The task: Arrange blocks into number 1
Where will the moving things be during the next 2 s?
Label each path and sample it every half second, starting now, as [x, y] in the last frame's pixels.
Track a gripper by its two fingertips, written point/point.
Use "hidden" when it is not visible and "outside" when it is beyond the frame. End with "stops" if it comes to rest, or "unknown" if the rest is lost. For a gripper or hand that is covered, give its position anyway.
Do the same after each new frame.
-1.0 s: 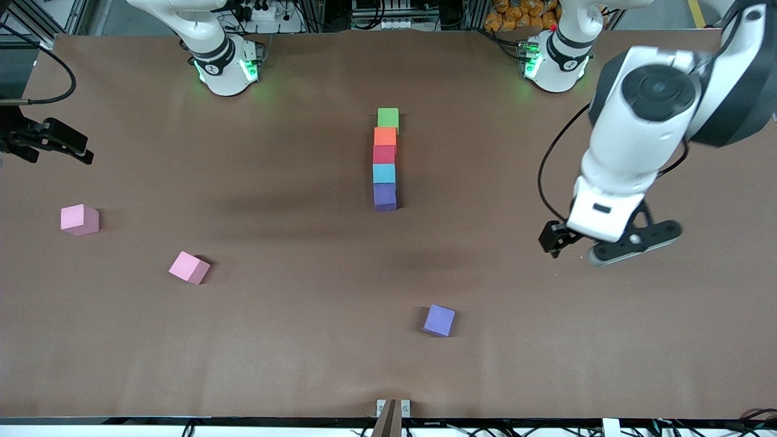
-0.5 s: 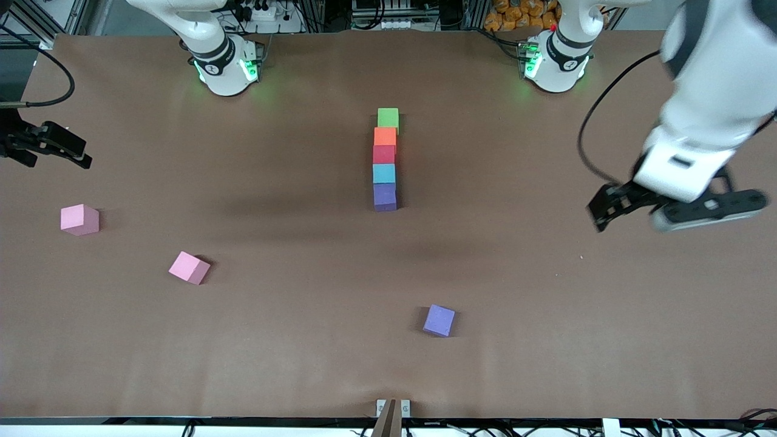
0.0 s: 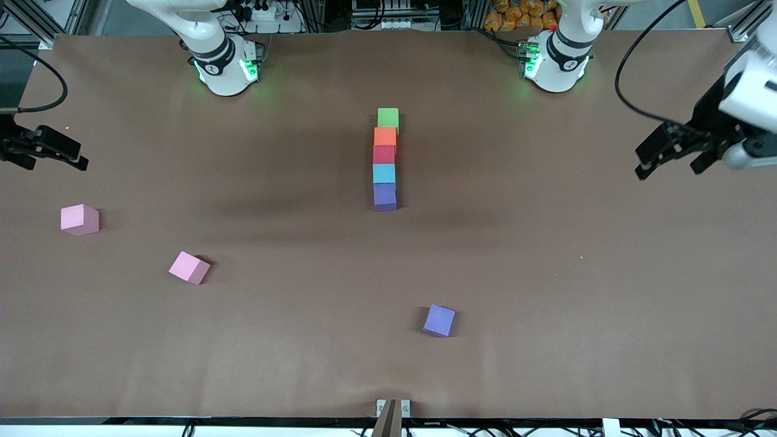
robot's left gripper: [640, 177]/[691, 171] [635, 155]/[684, 149] [646, 147]/[695, 144] [686, 148]/[736, 144] [694, 146]/[743, 143]
robot's right gripper: [36, 165]/[85, 166] [44, 170]/[93, 168] [56, 164]/[104, 161] [65, 161]/[113, 157] [66, 158]/[114, 153]

